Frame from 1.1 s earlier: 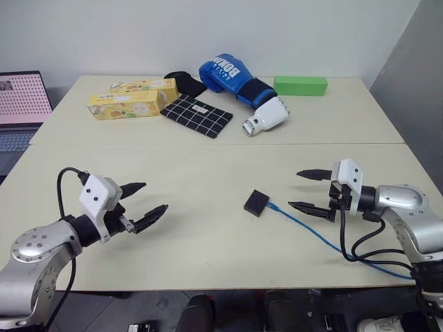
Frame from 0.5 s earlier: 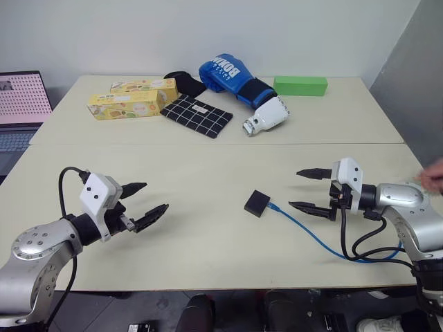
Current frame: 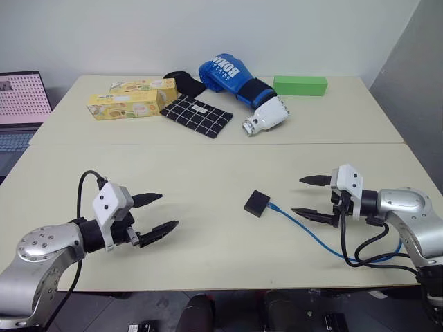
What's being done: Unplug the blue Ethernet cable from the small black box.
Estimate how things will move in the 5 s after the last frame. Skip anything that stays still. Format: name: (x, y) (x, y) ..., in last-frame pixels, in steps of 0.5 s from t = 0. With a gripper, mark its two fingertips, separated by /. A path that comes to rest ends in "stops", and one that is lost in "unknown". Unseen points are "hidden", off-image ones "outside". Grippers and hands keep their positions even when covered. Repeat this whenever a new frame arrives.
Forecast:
small black box: (257, 203) (257, 203) (255, 200) (241, 188) (220, 190) (214, 192) (214, 195) (216, 201) (215, 205) stops
blue Ethernet cable: (354, 259) (354, 259) (352, 254) (339, 229) (322, 210) (318, 209) (317, 210) (319, 213) stops
left gripper: (163, 196)/(179, 221) (177, 207)/(188, 239) (186, 205)/(196, 235) (194, 199)/(205, 217) (205, 190)/(214, 199) (212, 192)/(217, 198) (214, 197)/(218, 202) (216, 203)/(218, 209) (215, 205)/(217, 212) stops
right gripper: (299, 181)/(291, 209) (284, 194)/(275, 219) (271, 193)/(266, 205) (254, 180)/(253, 185) (231, 175)/(233, 182) (226, 176)/(228, 184) (226, 177)/(228, 188) (230, 176)/(230, 196) (232, 186)/(230, 202) (231, 192)/(230, 207) (230, 193)/(229, 208)

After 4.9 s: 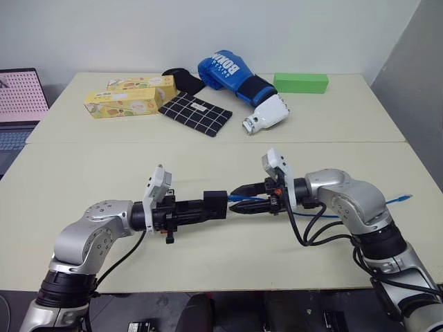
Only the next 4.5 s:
small black box: (215, 205) (215, 207) (215, 208) (215, 209) (213, 207) (201, 201) (176, 172) (134, 170) (124, 174) (125, 174)
blue Ethernet cable: (319, 216) (320, 216) (320, 216) (322, 219) (330, 221) (347, 219) (350, 219) stops
left gripper: (215, 205)/(217, 212) (215, 208)/(218, 215) (215, 209)/(217, 216) (214, 209)/(217, 216) (212, 208)/(215, 215) (198, 202)/(203, 208) (174, 175)/(179, 178) (132, 173)/(139, 174) (115, 188)/(135, 191) (108, 200)/(135, 205)
right gripper: (230, 193)/(228, 208) (230, 192)/(229, 206) (230, 197)/(230, 205) (233, 199)/(233, 205) (245, 200)/(245, 205) (282, 161)/(281, 165) (289, 146)/(279, 158) (236, 166)/(231, 187) (238, 172)/(233, 194) (260, 170)/(253, 189)

